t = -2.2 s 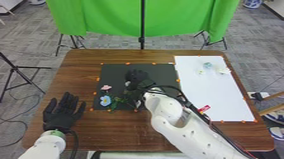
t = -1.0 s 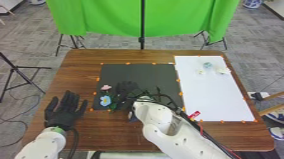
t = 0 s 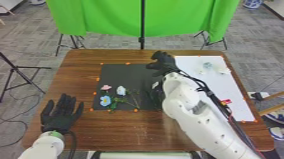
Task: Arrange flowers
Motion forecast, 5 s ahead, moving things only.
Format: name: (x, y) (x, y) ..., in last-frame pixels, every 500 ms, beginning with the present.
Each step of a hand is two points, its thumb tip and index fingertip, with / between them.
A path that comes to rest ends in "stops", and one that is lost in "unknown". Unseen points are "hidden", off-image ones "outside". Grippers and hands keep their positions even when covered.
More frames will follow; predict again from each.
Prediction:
small white daisy: (201, 72) hidden hidden hidden hidden (163, 65) (148, 76) (132, 88) (132, 89) stops
right robot hand: (147, 67)/(152, 57) (178, 72)/(180, 65) (194, 77)/(196, 71) (192, 79)/(195, 73) (184, 74)/(185, 68) (165, 69)/(164, 62) (149, 80)/(147, 71) (132, 91)/(131, 81) (133, 93)/(133, 83) (134, 95)/(135, 84) (167, 73)/(170, 63)

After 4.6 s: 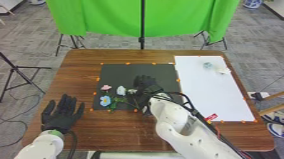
large white carnation: (223, 70) (223, 70) (223, 70) (221, 74) (213, 71) (157, 59) (156, 70) (156, 82) (156, 86) stops
right robot hand: (134, 95)/(135, 85) (175, 68)/(179, 58) (222, 68)/(221, 64) (221, 78)/(221, 72) (214, 76)/(215, 70) (162, 64)/(159, 54) (162, 74)/(158, 64) (161, 84)/(157, 73) (164, 84)/(159, 72) (189, 72)/(190, 60) (207, 68)/(207, 58)

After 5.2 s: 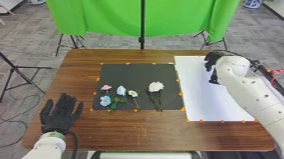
round teal flower: (208, 66) hidden (197, 72) (171, 81) (167, 92) (167, 93) (169, 95) (170, 96) stops
left robot hand: (82, 103)/(74, 98) (82, 103)/(75, 98) (83, 96)/(78, 91) (79, 95)/(74, 89) (79, 97)/(73, 91) (79, 98)/(73, 92) (79, 99)/(73, 94) (78, 99)/(72, 93) (69, 94)/(64, 87) (60, 92)/(54, 85) (54, 93)/(46, 87)
right robot hand: (208, 70)/(205, 61) (208, 72)/(209, 65) (195, 75)/(196, 67) (172, 85)/(169, 75) (168, 96)/(165, 86) (168, 98)/(166, 86) (168, 97)/(167, 83) (172, 80)/(176, 64) (192, 61)/(194, 44) (209, 51)/(202, 37) (215, 46)/(201, 39)

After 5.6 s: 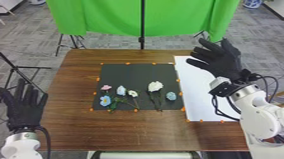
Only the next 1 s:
left robot hand: (46, 95)/(36, 90) (54, 90)/(48, 85) (59, 87)/(56, 82)

